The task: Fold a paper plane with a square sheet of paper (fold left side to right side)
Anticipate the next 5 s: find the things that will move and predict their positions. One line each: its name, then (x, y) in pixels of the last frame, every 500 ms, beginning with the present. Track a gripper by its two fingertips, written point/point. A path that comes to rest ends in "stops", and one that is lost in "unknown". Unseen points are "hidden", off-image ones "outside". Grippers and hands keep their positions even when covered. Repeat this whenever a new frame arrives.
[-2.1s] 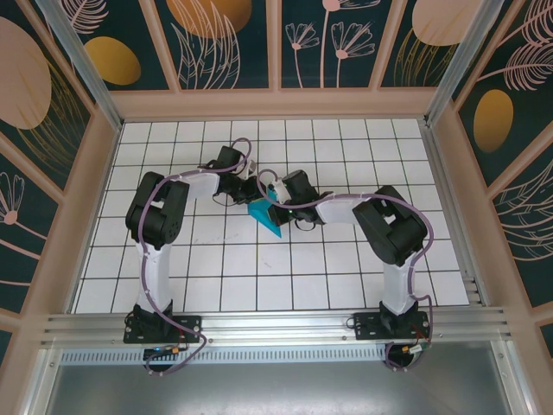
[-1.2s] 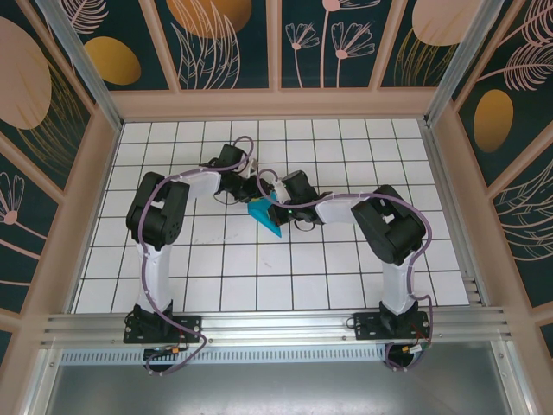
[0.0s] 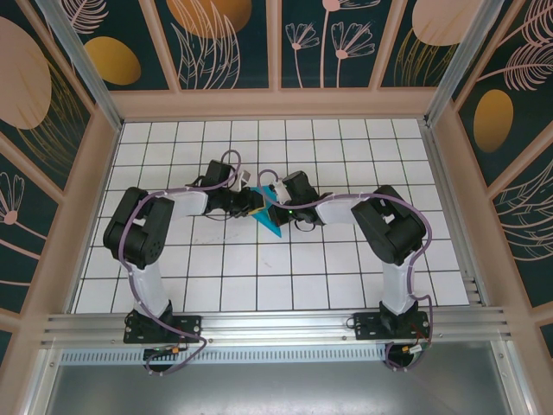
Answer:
robot's right gripper: (269, 213)/(270, 213) (269, 213)/(270, 213) (271, 213)/(275, 211) (263, 211)/(268, 209) (262, 230)/(266, 229) (264, 233)/(268, 232) (272, 239)/(274, 239) (267, 228)/(269, 228) (279, 238)/(283, 237) (267, 226)/(270, 226) (273, 234)/(275, 234)

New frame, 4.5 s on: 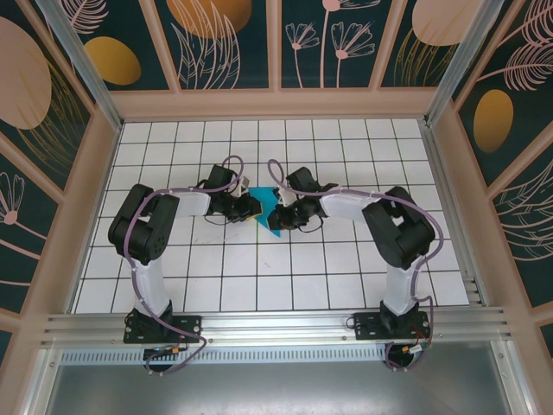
robot's left gripper: (259, 212)/(263, 211) (259, 212)/(263, 210) (256, 206)/(260, 205) (270, 224)/(273, 223) (269, 224)/(272, 223) (259, 215)/(262, 214) (245, 201)/(250, 199) (232, 200)/(243, 193) (250, 216)/(261, 208) (260, 208)/(263, 205) (262, 206)/(263, 205)
robot's right gripper: (267, 226)/(270, 226) (273, 234)/(275, 234) (274, 234)/(274, 234) (274, 234)/(274, 234) (274, 234)/(275, 234) (274, 234)/(275, 234) (274, 234)/(275, 234) (277, 217)/(286, 215) (278, 215)/(288, 214) (276, 221)/(290, 216) (266, 230)/(281, 221)

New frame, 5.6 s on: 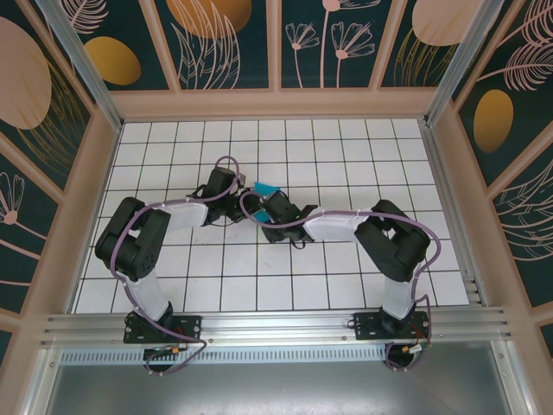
robot's left gripper: (262, 205)/(264, 204) (257, 203)/(265, 198) (234, 184)/(245, 176) (257, 209)/(266, 203) (263, 209)/(272, 203) stops
robot's right gripper: (268, 230)/(278, 223) (270, 225)/(274, 223) (272, 225)/(275, 224) (274, 225)/(276, 224) (273, 224)/(275, 224) (273, 227)/(276, 226) (272, 227)/(276, 226) (273, 227)/(275, 226) (273, 216)/(281, 215) (277, 203)/(284, 203) (276, 202)/(277, 203)

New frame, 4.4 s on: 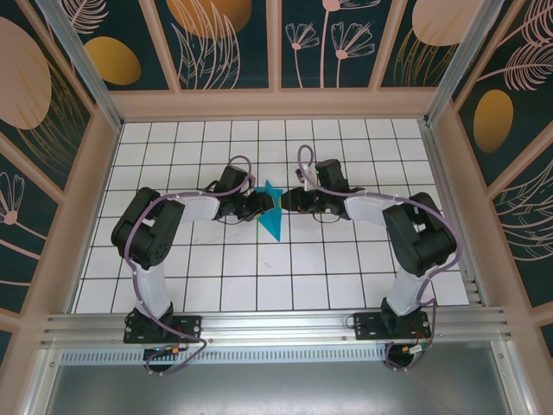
robot's right gripper: (279, 203)/(285, 202) (275, 202)/(278, 202) (277, 206)/(278, 206) (279, 207)/(279, 207) (279, 208)/(280, 208) (279, 208)/(279, 208) (279, 208)/(279, 208) (278, 208)/(279, 208) (277, 207)/(280, 207) (282, 200)/(287, 200) (267, 225)/(271, 225)

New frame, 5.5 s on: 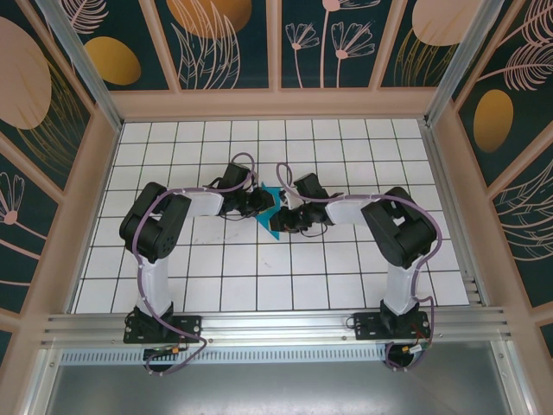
robot's left gripper: (270, 206)/(275, 203) (270, 206)/(275, 203) (270, 206)/(274, 203) (270, 206)/(274, 203) (270, 206)/(274, 203) (270, 205)/(275, 202) (269, 204)/(276, 200) (257, 182)/(265, 178) (248, 173)/(255, 169) (270, 208)/(276, 205) (278, 218)/(284, 214)
robot's right gripper: (268, 228)/(272, 228) (270, 231)/(272, 231) (272, 234)/(273, 233) (277, 244)/(279, 244) (272, 225)/(273, 225) (271, 233)/(273, 232) stops

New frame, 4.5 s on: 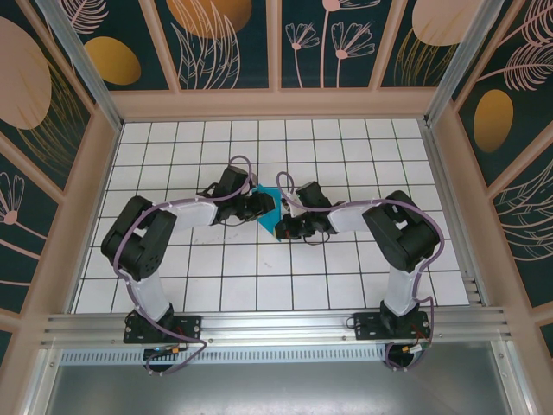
blue folded paper: (267, 209) (267, 209) (268, 209) (269, 209) (269, 209) (269, 209) (270, 208) (270, 208) (269, 208) (270, 199) (275, 164)
robot's left gripper: (270, 208)/(276, 205) (278, 218)/(284, 215) (278, 221)/(284, 217) (273, 211)/(279, 208) (262, 192)/(270, 187) (242, 171)/(251, 166) (237, 179)/(247, 173) (263, 202)/(271, 196) (273, 196)/(279, 192) (276, 182)/(278, 181) (278, 146)/(280, 144)
robot's right gripper: (275, 234)/(275, 234) (275, 234)/(275, 234) (275, 235)/(275, 234) (275, 235)/(275, 235) (275, 235)/(275, 235) (274, 234)/(274, 234) (283, 205)/(292, 204) (289, 208)/(298, 208) (293, 211)/(302, 211) (298, 208)/(309, 210) (288, 200)/(294, 200)

